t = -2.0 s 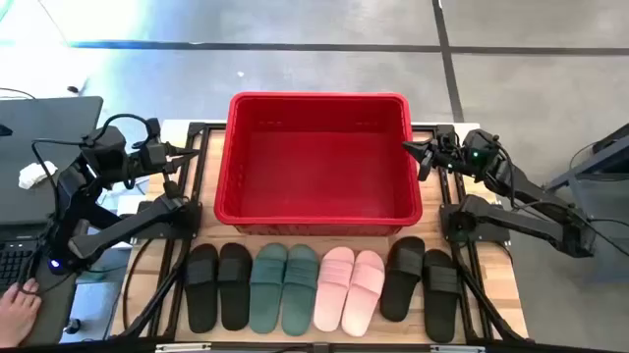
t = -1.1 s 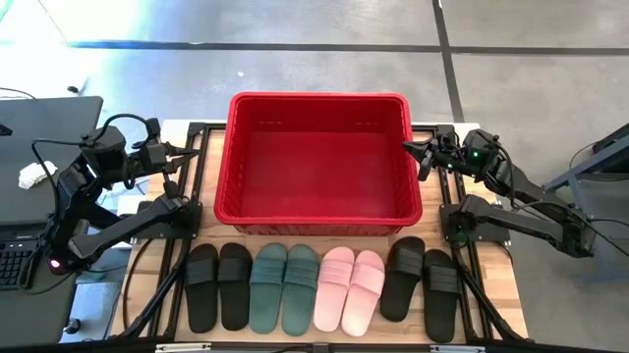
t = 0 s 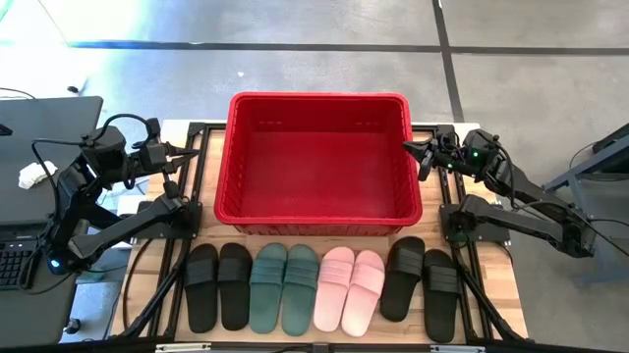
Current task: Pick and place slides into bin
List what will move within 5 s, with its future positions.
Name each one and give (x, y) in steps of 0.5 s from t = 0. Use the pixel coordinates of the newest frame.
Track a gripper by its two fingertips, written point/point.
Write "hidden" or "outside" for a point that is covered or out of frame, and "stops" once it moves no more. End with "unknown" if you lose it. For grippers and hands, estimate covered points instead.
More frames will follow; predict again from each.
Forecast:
robot's left gripper: (201, 152)/(201, 152) (201, 152)/(201, 152) (200, 151)/(200, 151) (198, 131)/(198, 131) (168, 129)/(168, 130) (157, 131)/(157, 131) (211, 134)/(211, 134) (255, 239)/(255, 239) (279, 244)/(279, 244) stops
robot's right gripper: (401, 143)/(401, 143) (401, 143)/(401, 143) (401, 143)/(401, 143) (403, 145)/(403, 145) (496, 155)/(496, 155) (461, 177)/(461, 177) (405, 203)/(405, 203) (419, 268)/(419, 268) (419, 261)/(419, 261) (424, 269)/(426, 266) (413, 275)/(417, 263)

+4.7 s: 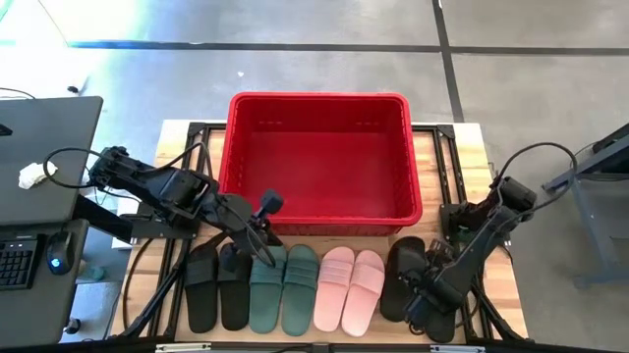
black slide sandal: (402, 278) (402, 277) (402, 275) (402, 274) (404, 274) (405, 274) (404, 274) (403, 274) (405, 282) (403, 299) (384, 250)
robot's left gripper: (282, 245)/(282, 245) (282, 242)/(282, 242) (285, 235)/(285, 235) stops
robot's right gripper: (418, 274)/(422, 265) (411, 271)/(415, 260) (408, 263)/(412, 254) (413, 253)/(413, 252) (412, 264)/(413, 263) (414, 270)/(419, 256) (411, 275)/(415, 260) (409, 257)/(413, 245) (412, 253)/(412, 252) (410, 291)/(410, 291) (374, 210)/(374, 210)

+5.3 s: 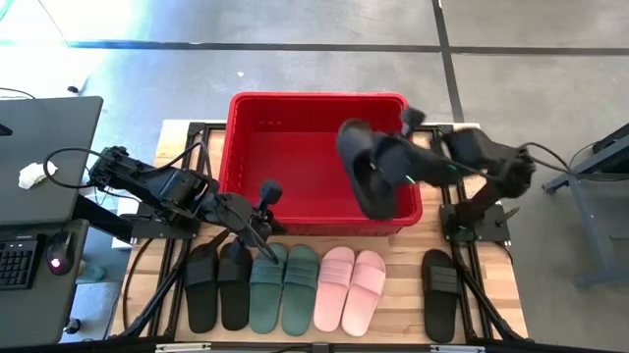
black slide sandal: (367, 169) (355, 157) (346, 149) (345, 152) (344, 155) (342, 160) stops
robot's left gripper: (288, 230)/(288, 230) (290, 215)/(290, 215) (294, 187)/(294, 187) (295, 177)/(295, 177) (295, 179)/(295, 179) (295, 181)/(295, 181) (295, 182)/(295, 182) (295, 186)/(295, 186) (298, 191)/(298, 191) stops
robot's right gripper: (370, 137)/(370, 137) (344, 118)/(344, 118) (346, 133)/(346, 133) (346, 136)/(346, 136) (344, 145)/(344, 145) (340, 150)/(342, 143) (342, 151)/(344, 143) (362, 162)/(364, 156) (408, 199)/(409, 195) (454, 285)/(459, 276) (451, 297)/(456, 288)

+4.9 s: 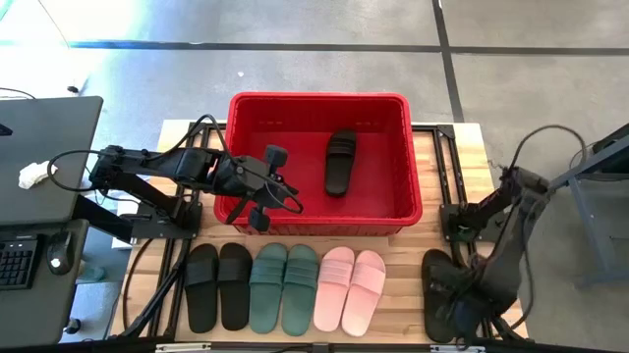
robot's right gripper: (456, 299)/(461, 290) (443, 293)/(447, 284) (442, 289)/(446, 282) (446, 291)/(450, 284) (438, 295)/(442, 287) (435, 295)/(439, 286) (456, 284)/(460, 276) (452, 299)/(458, 283) (450, 300)/(455, 285) (449, 293)/(454, 278) (444, 280)/(446, 274)

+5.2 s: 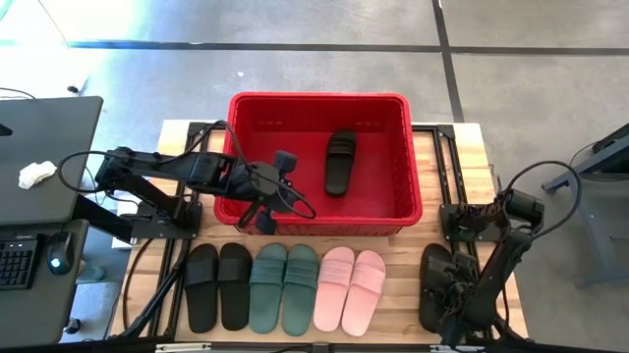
black slide sandal: (435, 288) (430, 319) (400, 263) (380, 159) (374, 148) (374, 150) (373, 152) (372, 152) (372, 154) (371, 158) (375, 160)
robot's left gripper: (305, 197)/(305, 197) (309, 181)/(309, 181) (306, 171)/(306, 171) (307, 173)/(307, 173) (314, 149)/(314, 149) (324, 145)/(324, 145) (322, 145)/(322, 145) (319, 147)/(319, 147) (318, 166)/(318, 167) stops
robot's right gripper: (445, 277)/(445, 276) (437, 302)/(437, 302) (392, 214)/(392, 214) (382, 123)/(382, 123) (375, 135)/(375, 135) (380, 135)/(380, 135) (376, 140)/(376, 140) (375, 143)/(377, 138) (374, 141)/(377, 131) (373, 148)/(375, 138) (376, 151)/(378, 141)

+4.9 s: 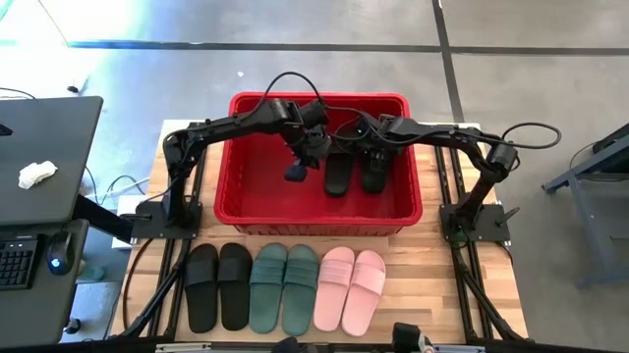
robot's left gripper: (319, 169)/(319, 169) (319, 170)/(319, 170) (319, 172)/(319, 172) (314, 170)/(314, 170) (323, 186)/(323, 186) (314, 226)/(314, 226) (302, 270)/(302, 270) (309, 289)/(309, 289) (321, 304)/(319, 306) (335, 299)/(326, 308) (340, 282)/(333, 291)
robot's right gripper: (376, 149)/(378, 139) (376, 150)/(378, 140) (373, 149)/(376, 139) (371, 152)/(374, 144) (380, 170)/(379, 165) (385, 205)/(387, 201) (392, 240)/(395, 233) (393, 287)/(394, 276) (392, 305)/(395, 293) (389, 298)/(392, 286) (387, 295)/(390, 283)

